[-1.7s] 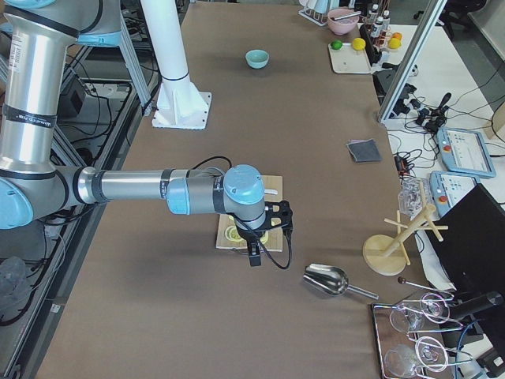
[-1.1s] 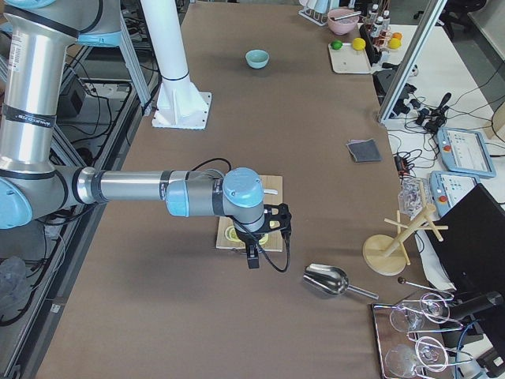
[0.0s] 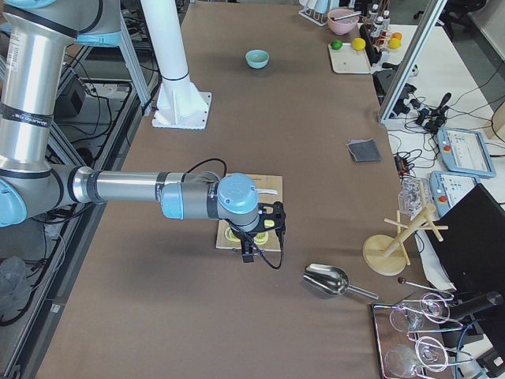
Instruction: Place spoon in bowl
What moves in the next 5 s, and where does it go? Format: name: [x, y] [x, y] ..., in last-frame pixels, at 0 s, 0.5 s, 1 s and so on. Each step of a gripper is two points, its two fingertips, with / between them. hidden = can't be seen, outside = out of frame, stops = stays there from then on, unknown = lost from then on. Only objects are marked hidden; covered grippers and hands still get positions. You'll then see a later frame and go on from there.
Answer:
light green bowl: [257, 58] [257, 58] [257, 58] [257, 58] [257, 58] [257, 59] [258, 61] [258, 62] [265, 78] [273, 94] [273, 101]
left gripper: [249, 262]/[249, 258] [251, 255]/[251, 251] [255, 242]/[255, 238] [261, 220]/[261, 217] [264, 215]/[264, 211] [267, 211]/[267, 207] [270, 208]/[270, 205] [274, 206]/[274, 203] [273, 200]/[273, 196] [273, 193]/[273, 189] [272, 195]/[272, 190]
right gripper: outside outside outside [274, 19]/[274, 16] [267, 41]/[267, 37] [263, 53]/[263, 50] [261, 54]/[261, 51] [259, 56]/[259, 53] [265, 71]/[265, 68] [271, 87]/[271, 84] [272, 95]/[272, 91]

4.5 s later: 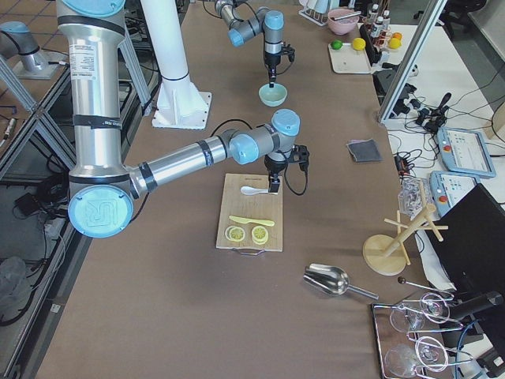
light green bowl: [273, 95] [273, 102] [274, 107] stops
white spoon: [256, 191] [256, 191] [256, 191] [256, 191] [257, 191] [257, 190] [262, 169] [270, 137] [274, 111] stops
left gripper: [273, 193]/[273, 189] [272, 195]/[272, 190] [271, 197]/[271, 191] [268, 198]/[268, 191] [266, 198]/[266, 191] [265, 194]/[265, 189] [270, 172]/[270, 168] [278, 139]/[278, 136] [279, 113]/[279, 110] [279, 111]/[279, 108] [281, 117]/[281, 113]
right gripper: [271, 88]/[271, 84] [272, 95]/[272, 92] [272, 101]/[272, 97] [272, 101]/[272, 98] [271, 102]/[271, 99] [271, 102]/[271, 99] [275, 90]/[275, 86] [281, 69]/[281, 66] [287, 48]/[287, 45] [288, 48]/[288, 44] [290, 44]/[290, 41]

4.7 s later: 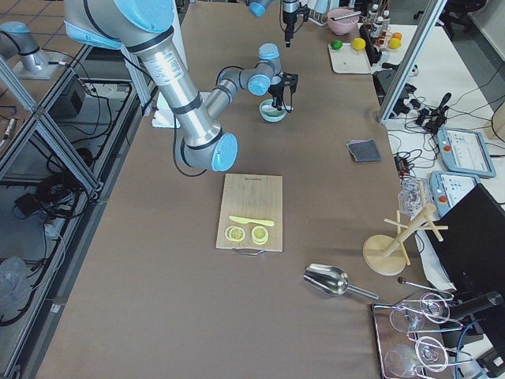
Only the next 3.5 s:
left gripper: [279, 111]/[279, 107] [283, 120]/[282, 117] [285, 130]/[285, 126] [277, 176]/[276, 172] [268, 221]/[267, 217] [260, 258]/[260, 254] [260, 261]/[260, 258] [259, 265]/[259, 261]
right gripper: [288, 47]/[288, 44] [290, 42]/[290, 39] [293, 37]/[293, 34] outside outside outside outside outside

